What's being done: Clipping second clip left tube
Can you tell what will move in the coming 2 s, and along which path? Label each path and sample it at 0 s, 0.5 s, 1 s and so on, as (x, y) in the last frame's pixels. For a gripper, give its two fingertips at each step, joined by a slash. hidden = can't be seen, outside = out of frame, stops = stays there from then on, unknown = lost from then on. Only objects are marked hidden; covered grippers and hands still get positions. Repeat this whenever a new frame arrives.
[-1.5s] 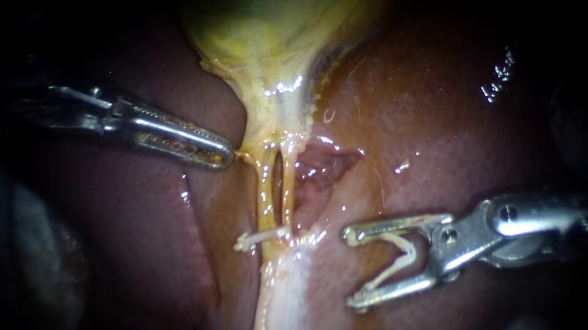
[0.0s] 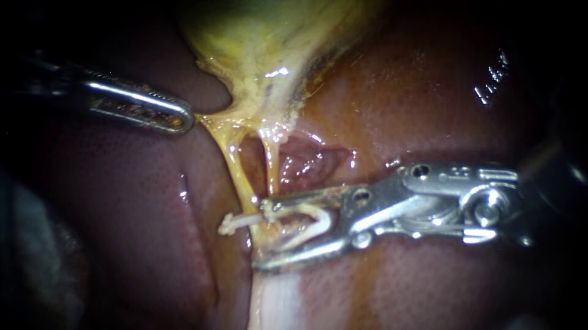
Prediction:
white surgical clip: (298, 232) (289, 214) (271, 220) (251, 232) (235, 242)
closed white clip: (246, 222) (249, 222) (242, 228) (233, 236) (226, 242)
yellow tissue tube: (238, 179) (239, 180) (235, 182) (231, 183) (227, 184)
right gripper: (261, 206)/(254, 265) (256, 193)/(249, 247) (236, 201)/(229, 256) (213, 215)/(205, 270) (194, 225)/(187, 282)

